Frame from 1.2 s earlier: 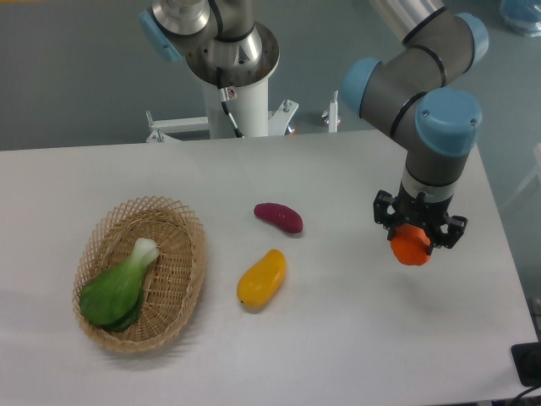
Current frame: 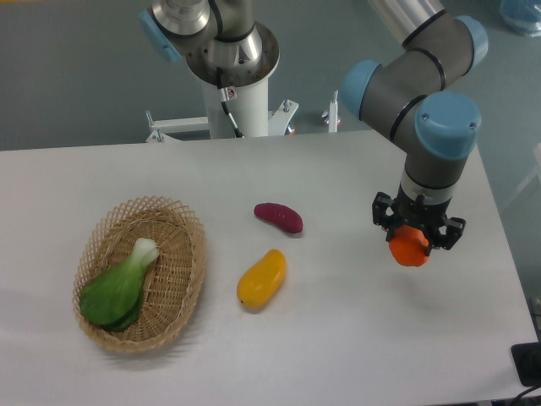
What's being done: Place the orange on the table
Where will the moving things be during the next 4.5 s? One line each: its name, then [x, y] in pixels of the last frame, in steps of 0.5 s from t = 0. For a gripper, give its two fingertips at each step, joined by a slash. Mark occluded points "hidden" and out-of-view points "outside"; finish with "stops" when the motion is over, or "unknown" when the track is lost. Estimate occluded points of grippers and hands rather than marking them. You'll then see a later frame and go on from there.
orange: [409, 246] [397, 252] [378, 261] [353, 269] [334, 281] [321, 285] [325, 291] stops
robot gripper: [388, 239]/[429, 252] [375, 246]/[416, 258] [357, 255]/[396, 266] [333, 265]/[369, 276] [317, 269]/[361, 283] [326, 271]/[377, 285] [349, 270]/[404, 283] [372, 260]/[428, 275] [391, 247]/[445, 265] [403, 228]/[457, 252]

